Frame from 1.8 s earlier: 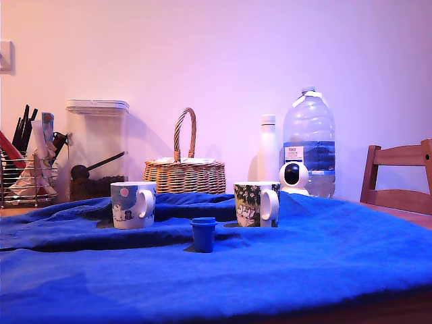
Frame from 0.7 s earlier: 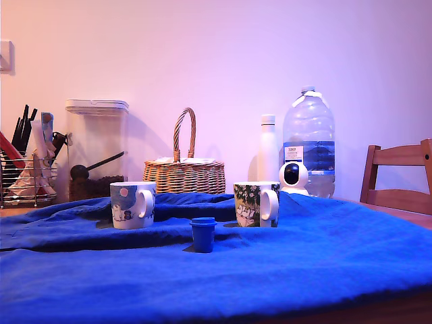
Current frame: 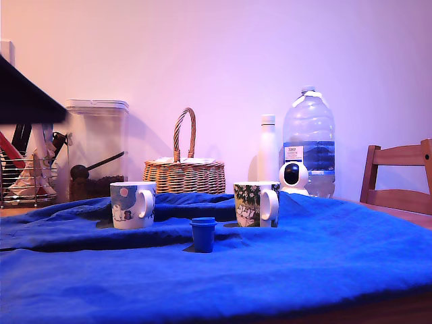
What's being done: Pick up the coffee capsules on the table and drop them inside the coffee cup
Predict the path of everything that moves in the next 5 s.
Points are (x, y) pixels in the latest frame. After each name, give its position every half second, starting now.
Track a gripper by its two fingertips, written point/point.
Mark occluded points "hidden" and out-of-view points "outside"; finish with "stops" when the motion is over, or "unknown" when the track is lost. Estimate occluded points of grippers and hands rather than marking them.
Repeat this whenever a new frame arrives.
gripper: (63, 119)/(64, 119) (72, 154)/(79, 150) (83, 173)/(114, 163) (111, 189)/(145, 182) (124, 197)/(158, 192) (139, 217)/(174, 214) (161, 231)/(195, 230) (172, 228)/(207, 226) (183, 237)/(217, 236) (193, 233)/(228, 232) (190, 240)/(224, 238)

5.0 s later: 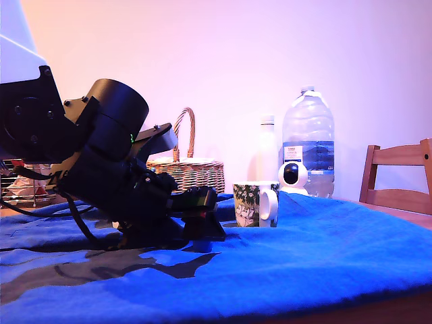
blue coffee capsule: (203, 235) (203, 235) (204, 233) (204, 218) (171, 168) (118, 157) (104, 157) (106, 142) (123, 116) (124, 141) (126, 166)
gripper: (190, 240)/(224, 238) (199, 238)/(214, 237) (201, 234)/(215, 234) (202, 234)/(215, 233) (169, 172)/(181, 170) (109, 160)/(121, 159) (99, 160)/(111, 159) (100, 150)/(112, 149) (118, 120)/(129, 119) (123, 141)/(133, 139) (122, 176)/(133, 174)

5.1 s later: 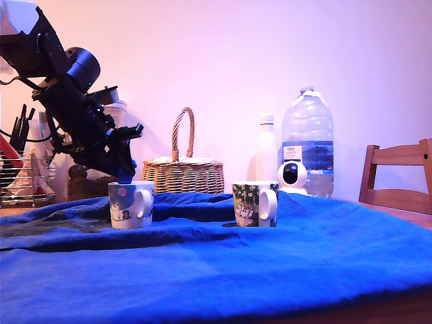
white coffee capsule: hidden hidden hidden hidden (259, 234) (266, 235) stops
round white capsule lid: hidden hidden hidden hidden (267, 223) (277, 229) (281, 231) stops
gripper: (122, 177)/(133, 175) (121, 178)/(132, 176) (113, 181)/(137, 177) (130, 177)/(137, 175) (138, 152)/(138, 152) (148, 148)/(148, 148) (142, 108)/(142, 108) (141, 113)/(141, 113) (196, 122)/(196, 122) (203, 118)/(203, 118) (200, 120)/(207, 116)

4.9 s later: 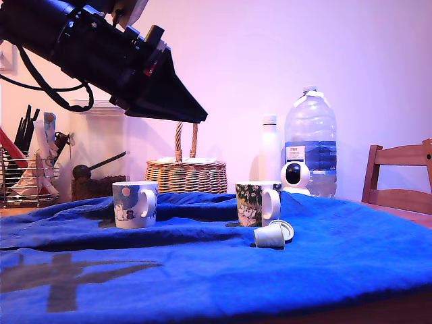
white coffee capsule: (269, 236) (269, 236) (269, 236) (269, 236) (269, 236) (269, 236) (269, 236) (269, 236) (273, 231) (278, 224) (278, 212)
gripper: (201, 119)/(205, 117) (203, 157)/(222, 150) (214, 175)/(232, 173) (219, 172)/(236, 170) (236, 190)/(255, 188) (258, 194)/(279, 192) (260, 210)/(280, 211) (267, 245)/(286, 249) (274, 243)/(286, 247) (276, 241)/(285, 244) (286, 220)/(293, 221)

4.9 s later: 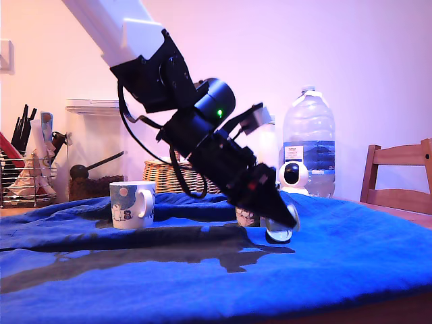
white coffee capsule: (282, 219) (263, 183) (243, 148) (245, 143) (244, 142) hidden hidden hidden hidden hidden hidden
gripper: (288, 226)/(295, 227) (261, 163)/(268, 162) (236, 145)/(245, 144) (248, 147)/(257, 145) (246, 151)/(255, 149) (249, 161)/(258, 159) (249, 178)/(258, 176) (249, 176)/(260, 173) (244, 175)/(267, 171) (254, 176)/(258, 175) (244, 126)/(245, 126)

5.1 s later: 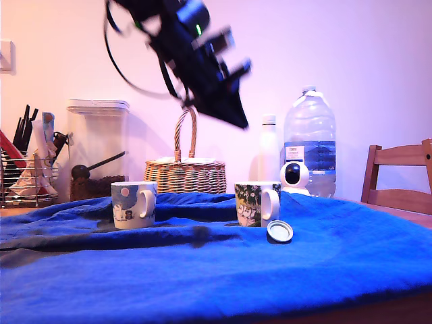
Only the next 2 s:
gripper: (238, 121)/(238, 121) (207, 109)/(207, 109) (199, 149)/(199, 149) (137, 142)/(137, 142) (63, 152)/(63, 152)

